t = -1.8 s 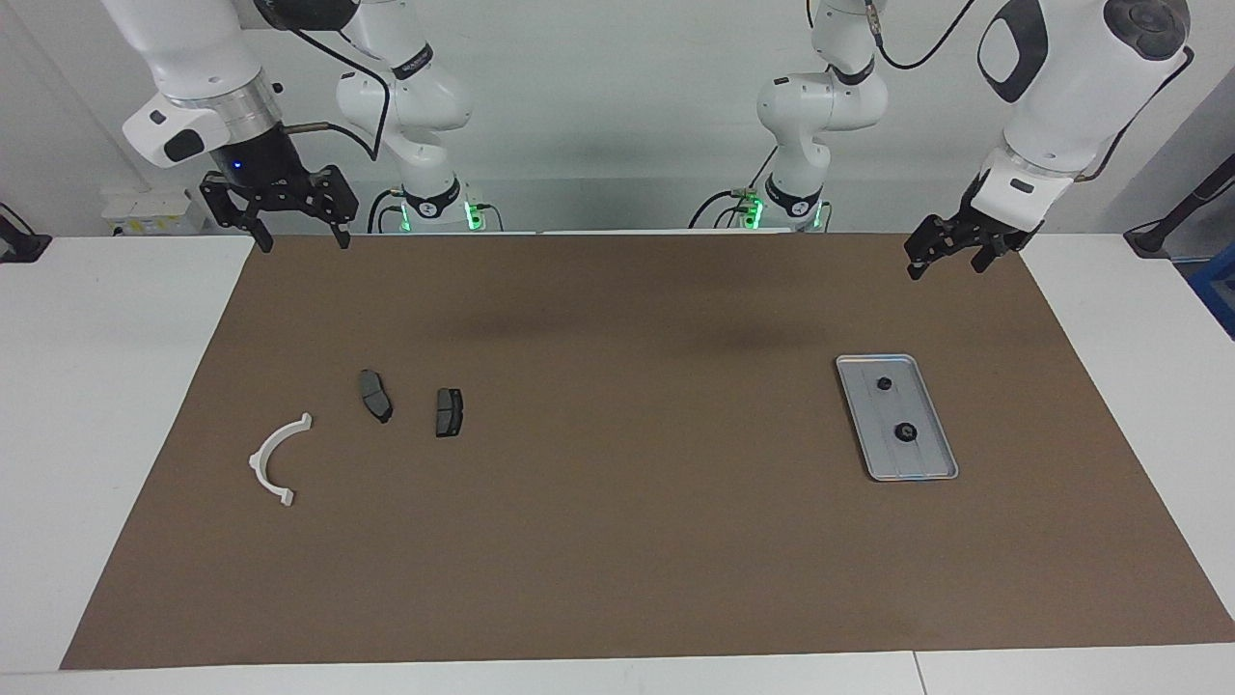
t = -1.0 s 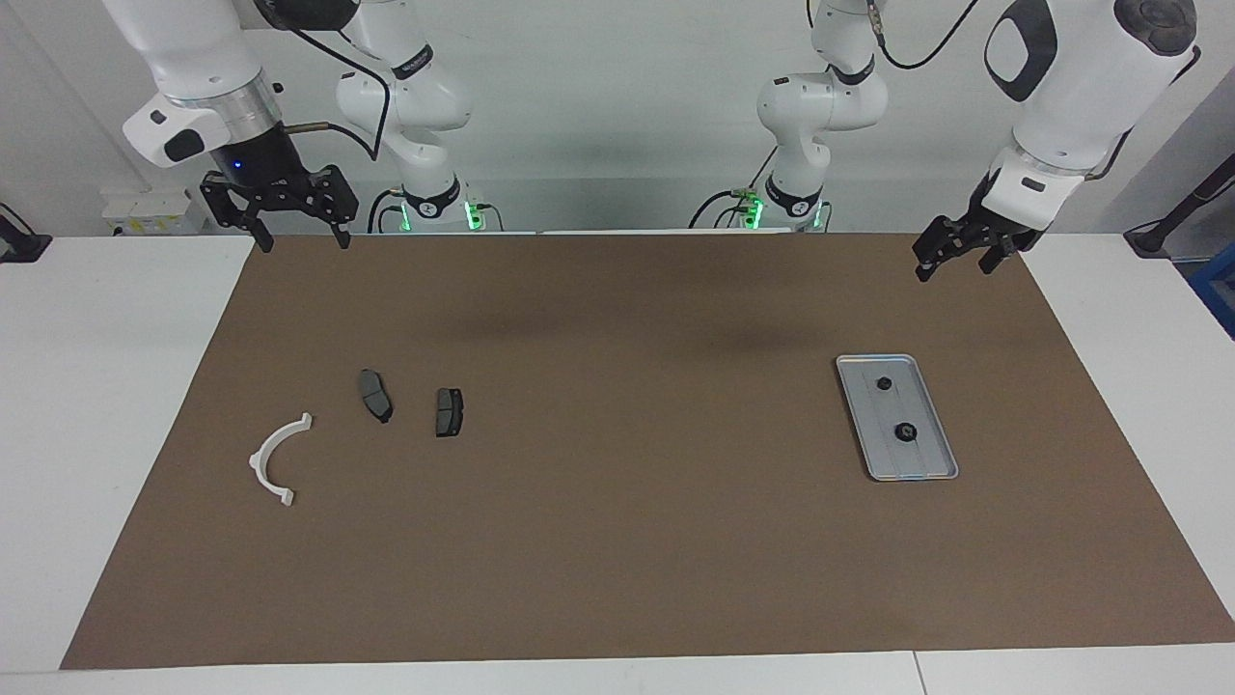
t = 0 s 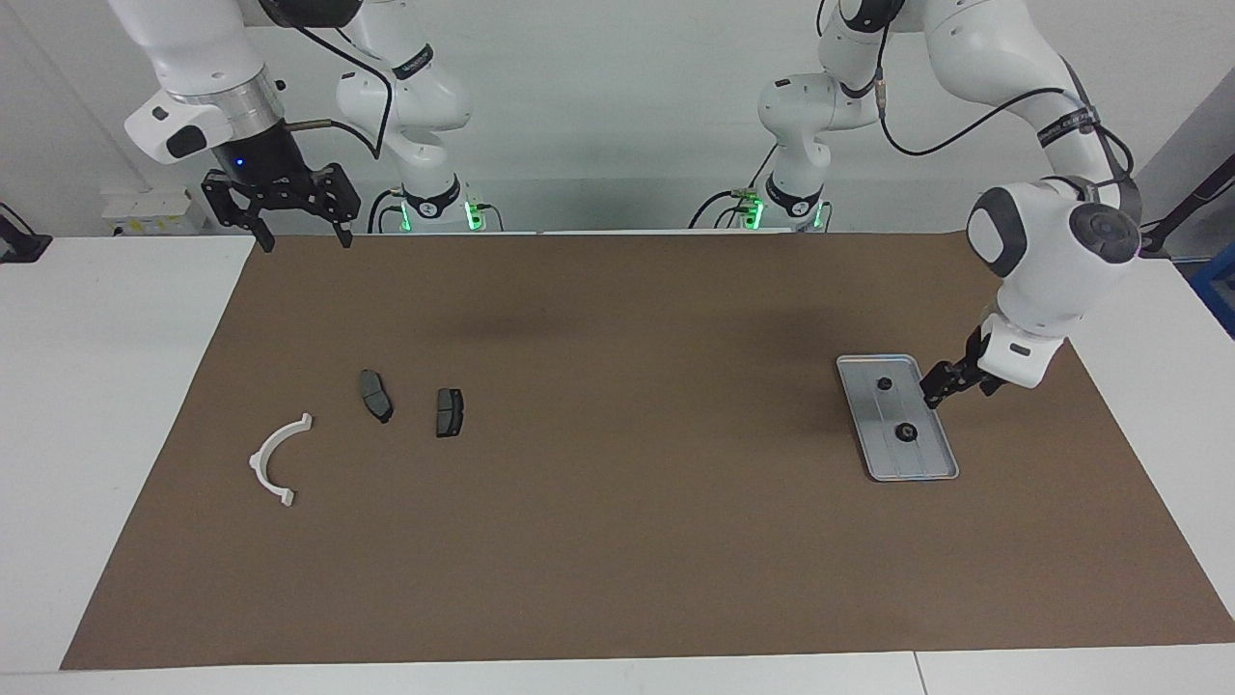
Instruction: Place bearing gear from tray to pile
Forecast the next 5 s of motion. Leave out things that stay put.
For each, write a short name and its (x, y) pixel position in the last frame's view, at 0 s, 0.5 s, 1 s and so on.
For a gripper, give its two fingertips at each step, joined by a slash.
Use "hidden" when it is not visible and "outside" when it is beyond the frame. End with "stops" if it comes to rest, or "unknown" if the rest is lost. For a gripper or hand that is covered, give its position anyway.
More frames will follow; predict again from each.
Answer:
larger black bearing gear: (905, 430) (905, 430) (905, 430) (905, 430) (905, 430) (884, 427) (793, 414) (697, 400) stops
robot's left gripper: (936, 400)/(988, 387) (913, 429)/(950, 419) (902, 433)/(935, 424) (900, 436)/(932, 427) (899, 437)/(927, 429) (895, 429)/(911, 423) (769, 421)/(784, 411) (701, 407)/(715, 397) (694, 407)/(709, 398) (716, 399)/(752, 375) (852, 383)/(899, 368)
robot's right gripper: (272, 246)/(344, 243) (264, 248)/(337, 245) (235, 250)/(310, 249) (237, 251)/(312, 249) (243, 251)/(318, 249) (244, 250)/(320, 247) (249, 237)/(322, 235) (243, 230)/(315, 229) (273, 232)/(342, 230) (313, 270)/(379, 270) (448, 327)/(505, 335)

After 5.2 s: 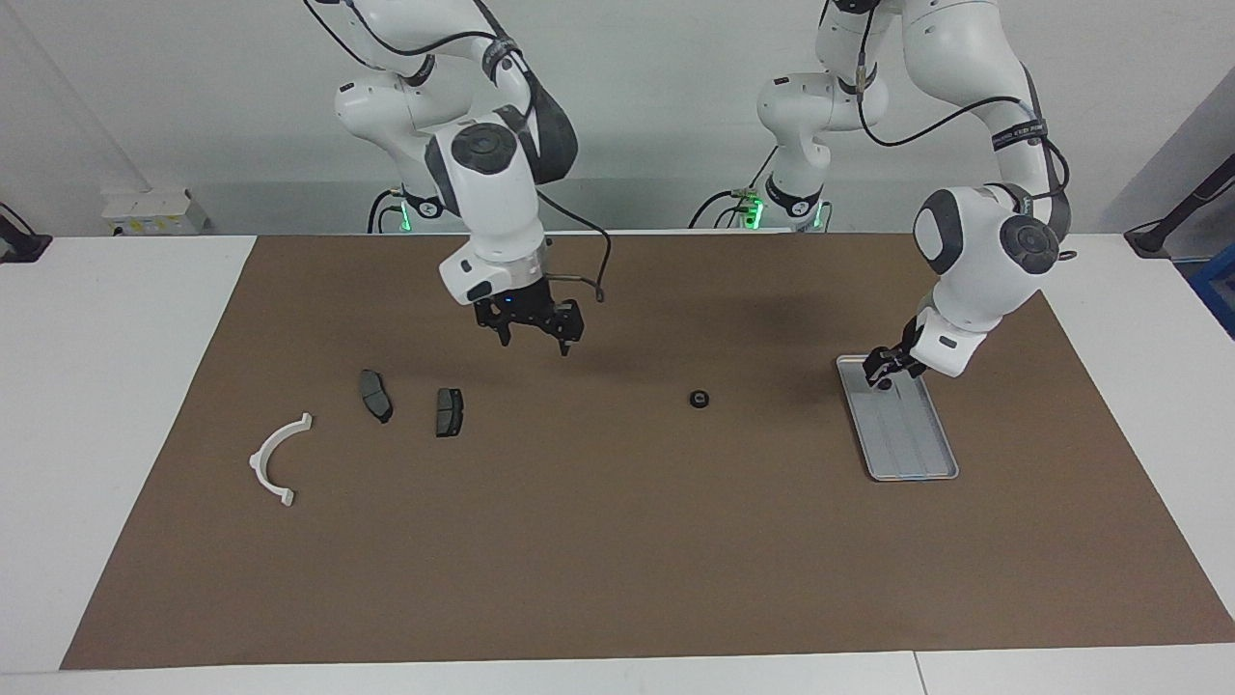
larger black bearing gear: (699, 400) (699, 400) (699, 400) (699, 400) (699, 400) (699, 400) (699, 400) (699, 400) (699, 400) (658, 403) (509, 405)
smaller black bearing gear: (884, 382) (884, 382) (884, 382) (884, 382) (884, 382) (884, 382) (894, 369) (892, 357) (872, 355) (858, 357) (759, 359)
robot's left gripper: (874, 382)/(913, 373) (873, 384)/(903, 379) (879, 382)/(904, 378) (874, 383)/(898, 379) (876, 385)/(896, 381) (880, 385)/(892, 383) (893, 371)/(904, 368) (885, 357)/(896, 354) (869, 359)/(881, 354) (860, 359)/(871, 354) (759, 365)/(769, 359)
robot's right gripper: (512, 344)/(566, 352) (595, 364)/(646, 375) (633, 385)/(681, 403) (671, 393)/(721, 408) (680, 393)/(728, 407) (679, 395)/(723, 409) (682, 394)/(722, 408) (687, 400)/(713, 408) (691, 401)/(709, 407) (652, 404)/(671, 411) (496, 409)/(519, 412)

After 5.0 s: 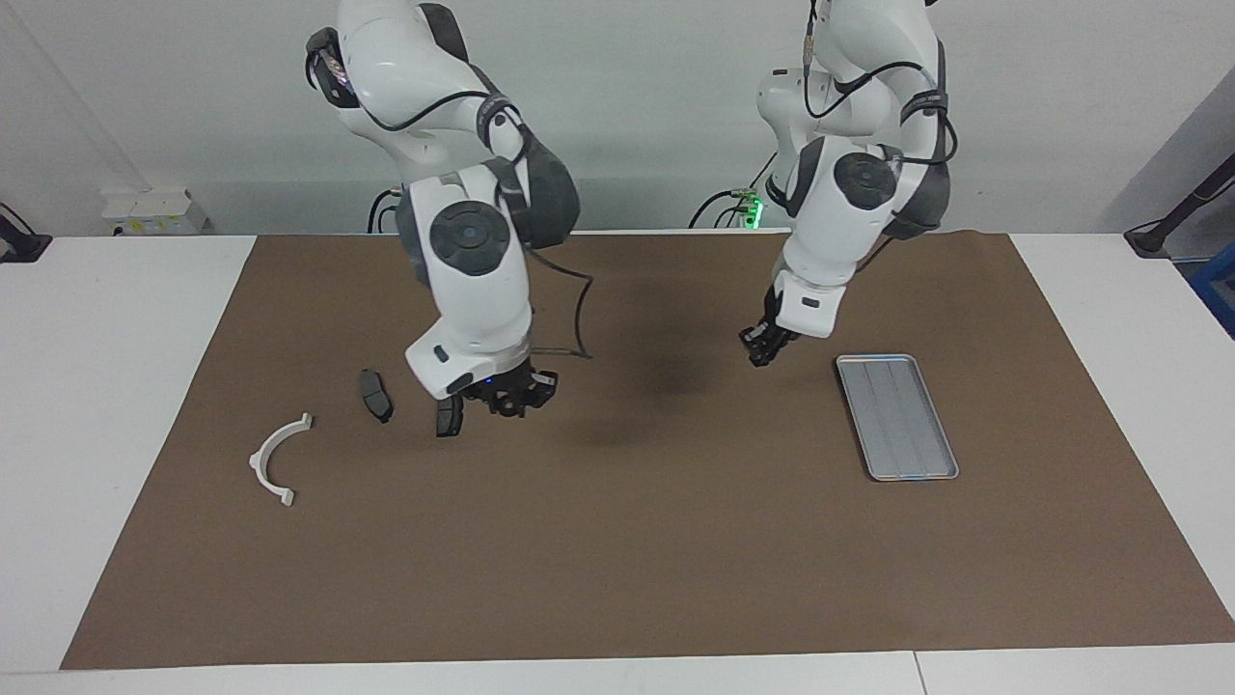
larger black bearing gear: (507, 405) (379, 454) (351, 476) (342, 494) stops
smaller black bearing gear: (758, 359) (680, 387) (685, 396) (687, 400) stops
robot's left gripper: (758, 365)/(768, 359) (682, 396)/(692, 391) (687, 405)/(697, 399) (687, 406)/(697, 400) (686, 409)/(700, 401) (742, 395)/(780, 367) (895, 290)/(938, 270) (914, 283)/(962, 265) (915, 286)/(965, 270) (918, 303)/(970, 289) (913, 299)/(967, 287)
robot's right gripper: (494, 409)/(518, 412) (363, 465)/(388, 461) (343, 488)/(366, 483) (335, 502)/(357, 496) (337, 495)/(392, 484) (467, 433)/(525, 439) (608, 375)/(658, 392) (667, 382)/(715, 401) (665, 398)/(712, 417) (675, 405)/(704, 417) (683, 410)/(694, 415)

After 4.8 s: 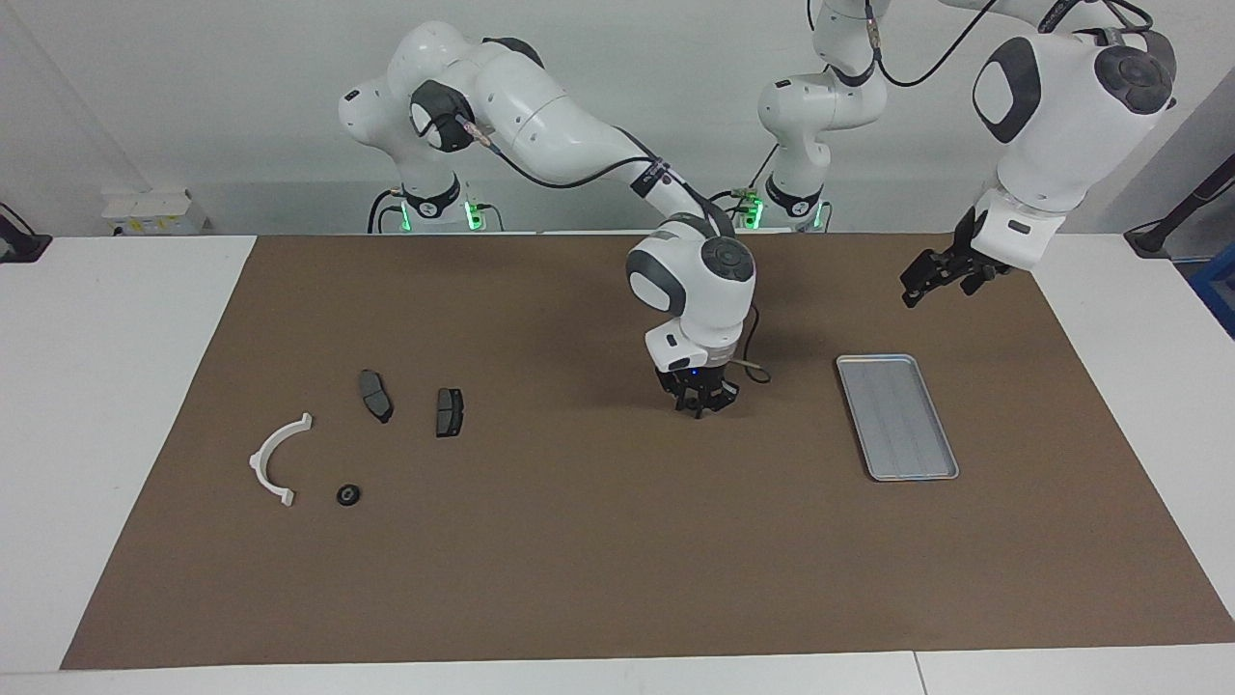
smaller black bearing gear: (691, 404) (688, 406) (612, 430) (468, 473) (393, 514) stops
robot's right gripper: (680, 408)/(698, 416) (683, 410)/(694, 415) (617, 430)/(629, 435) (452, 475)/(467, 475) (388, 521)/(402, 519) (391, 519)/(404, 517) (367, 518)/(422, 511) (353, 511)/(416, 503) (332, 481)/(398, 472) (308, 373)/(380, 367) (295, 257)/(369, 253)

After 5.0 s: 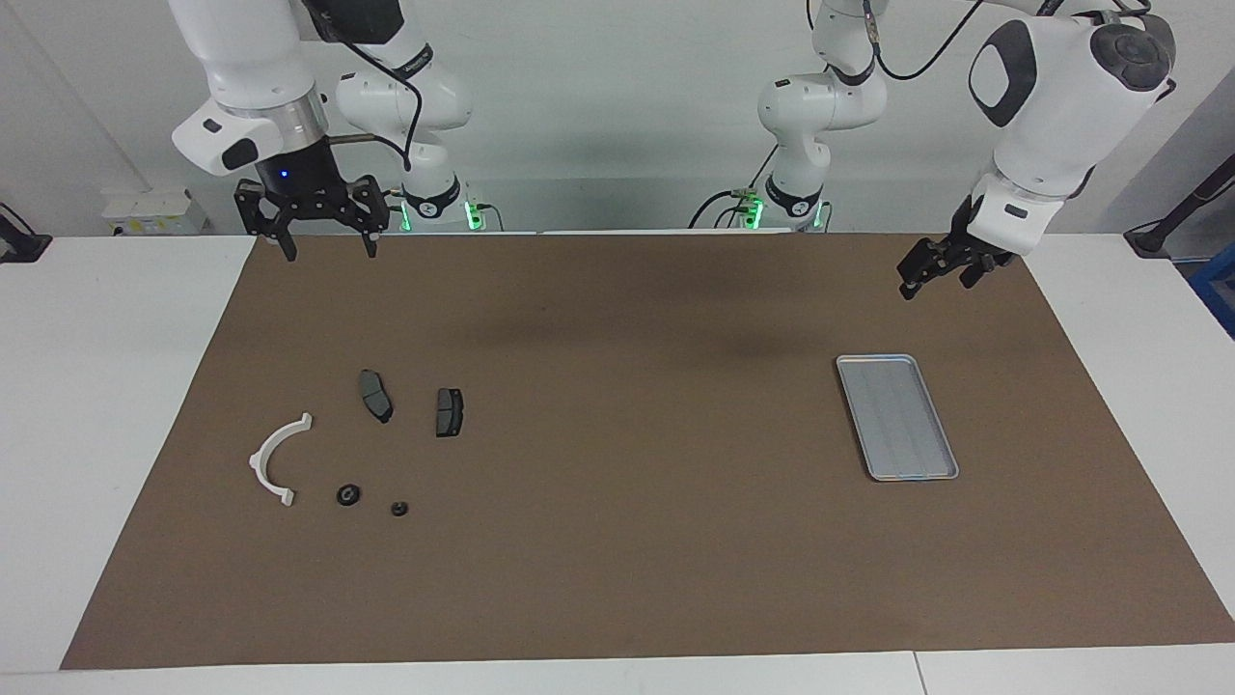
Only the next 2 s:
robot's right gripper: (295, 256)/(369, 253) (279, 224)/(348, 220) (294, 237)/(363, 234) (286, 246)/(357, 244) (288, 253)/(358, 250)

